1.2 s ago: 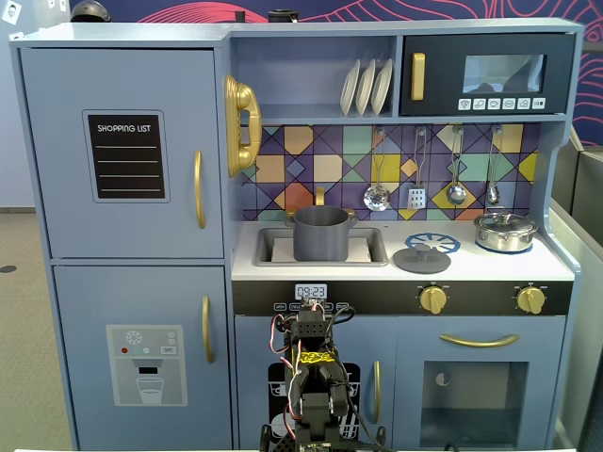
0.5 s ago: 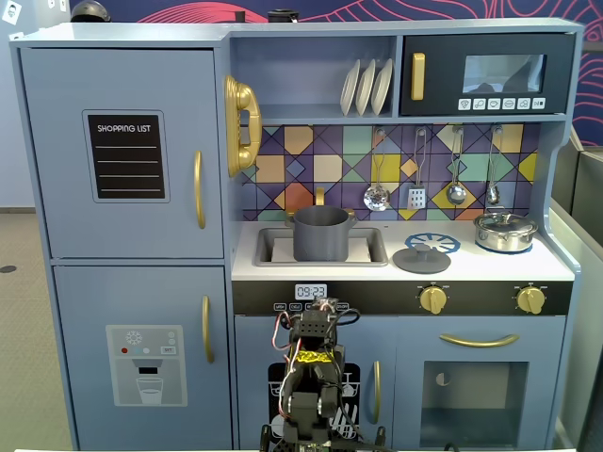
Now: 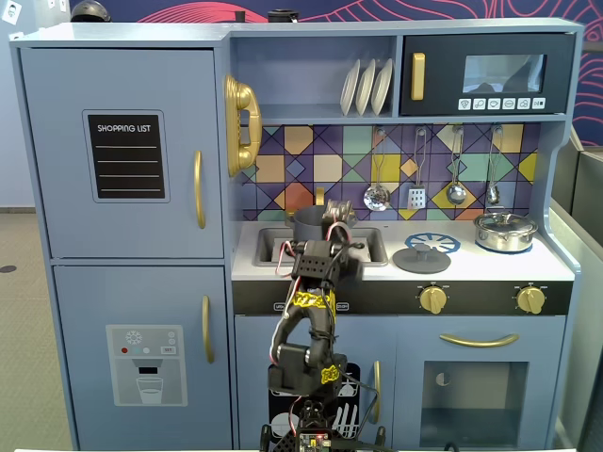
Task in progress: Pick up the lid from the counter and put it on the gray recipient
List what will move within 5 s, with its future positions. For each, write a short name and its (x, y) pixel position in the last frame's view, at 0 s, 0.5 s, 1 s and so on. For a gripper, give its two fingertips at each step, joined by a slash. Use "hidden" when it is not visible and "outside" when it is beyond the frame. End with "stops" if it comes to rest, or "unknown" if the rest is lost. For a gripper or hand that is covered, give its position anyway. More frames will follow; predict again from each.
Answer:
gray pot lid: (421, 259) (421, 259) (421, 259) (421, 259) (422, 259) (425, 259) (427, 257) (394, 229) (349, 202) (323, 208) (322, 212)
black robot gripper: (336, 250)/(346, 251) (364, 252)/(383, 249) (392, 254)/(420, 247) (400, 256)/(427, 251) (410, 252)/(434, 249) (419, 250)/(437, 249) (421, 248)/(432, 247) (388, 221)/(399, 220) (343, 194)/(354, 194) (317, 200)/(328, 200) (316, 203)/(328, 203)

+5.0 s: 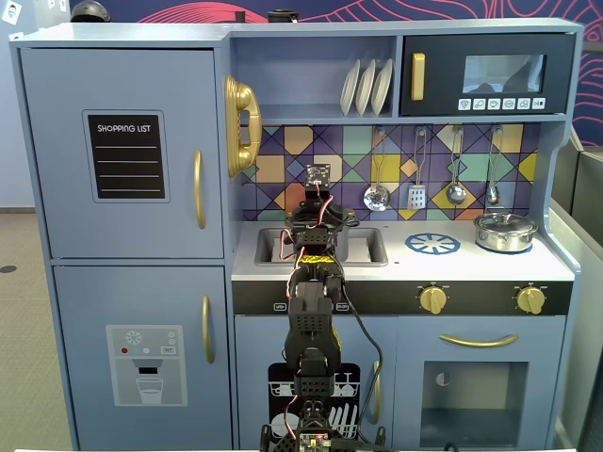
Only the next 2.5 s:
black robot gripper: (316, 203)/(328, 203) (316, 204)/(333, 204) (314, 204)/(346, 207) (312, 242)/(334, 245) (312, 298)/(323, 298) (313, 322)/(322, 322)

